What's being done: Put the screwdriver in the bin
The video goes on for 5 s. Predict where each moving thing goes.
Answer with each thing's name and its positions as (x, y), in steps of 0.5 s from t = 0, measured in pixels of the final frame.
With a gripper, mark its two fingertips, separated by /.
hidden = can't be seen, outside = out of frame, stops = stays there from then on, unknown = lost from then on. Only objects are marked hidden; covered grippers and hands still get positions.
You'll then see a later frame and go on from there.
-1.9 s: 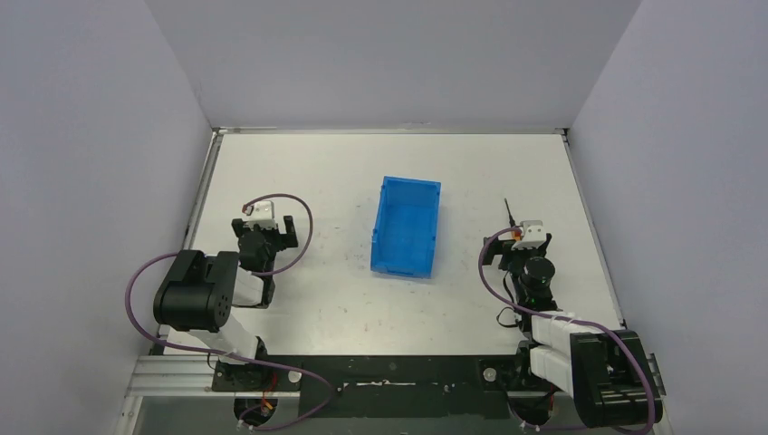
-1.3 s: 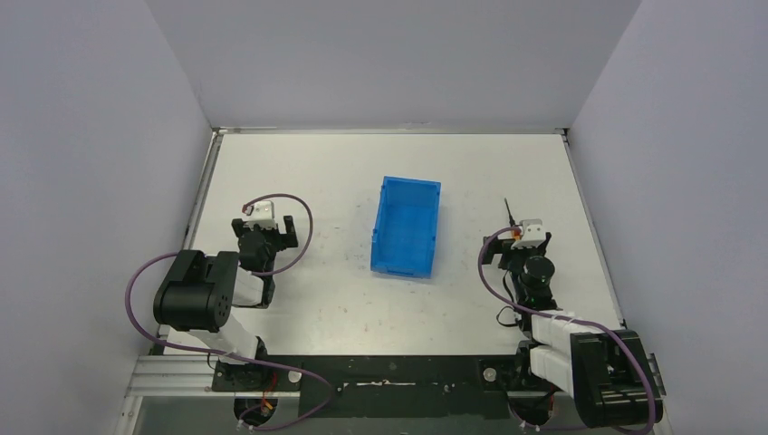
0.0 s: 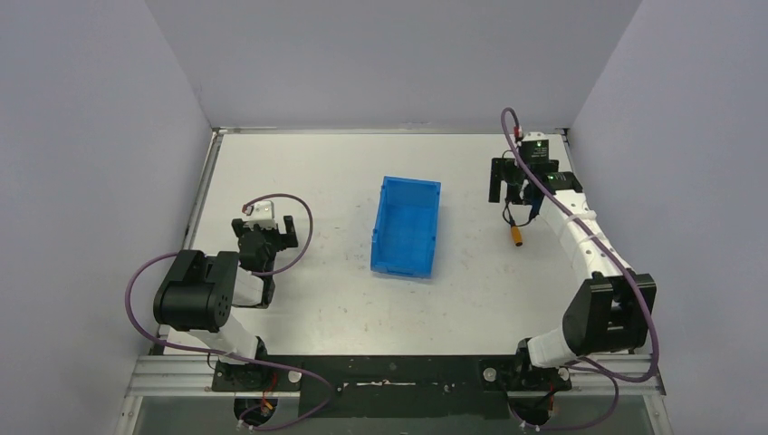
orange-handled screwdriver: (512, 222) (512, 222) (512, 222) (512, 222) (512, 222) (514, 218) (516, 196) (490, 160) (457, 133) (416, 133) (405, 160)
right gripper: (493, 201)/(550, 202) (496, 222)/(544, 222) (499, 227)/(541, 227) (500, 232)/(533, 232) (506, 231)/(523, 231) (510, 227)/(520, 227) (511, 210)/(520, 210) (486, 177)/(495, 177) (453, 150)/(463, 150) (415, 153)/(424, 152) (403, 182)/(414, 180)

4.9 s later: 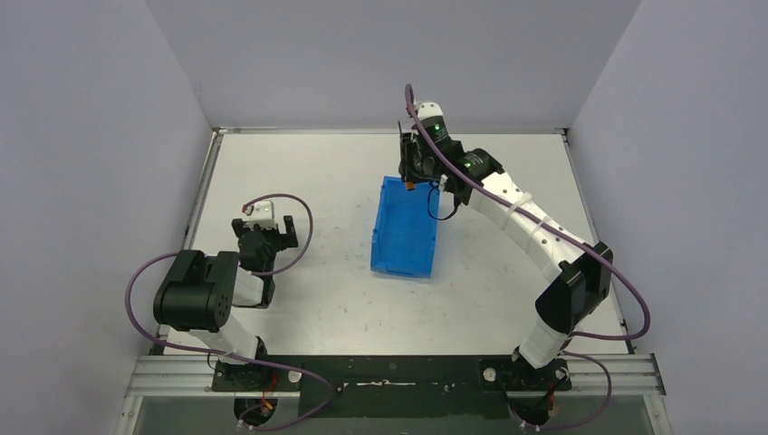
orange-handled screwdriver: (404, 156) (406, 189) (406, 212) (406, 221) (404, 232) (409, 231) stops
right gripper: (403, 178)/(414, 177) (404, 207)/(415, 206) (404, 227)/(414, 225) (402, 234)/(413, 232) (400, 241)/(412, 238) (393, 240)/(418, 235) (385, 217)/(432, 207) (424, 196)/(479, 187) (481, 198)/(537, 196) (518, 198)/(572, 199) (518, 197)/(574, 198)

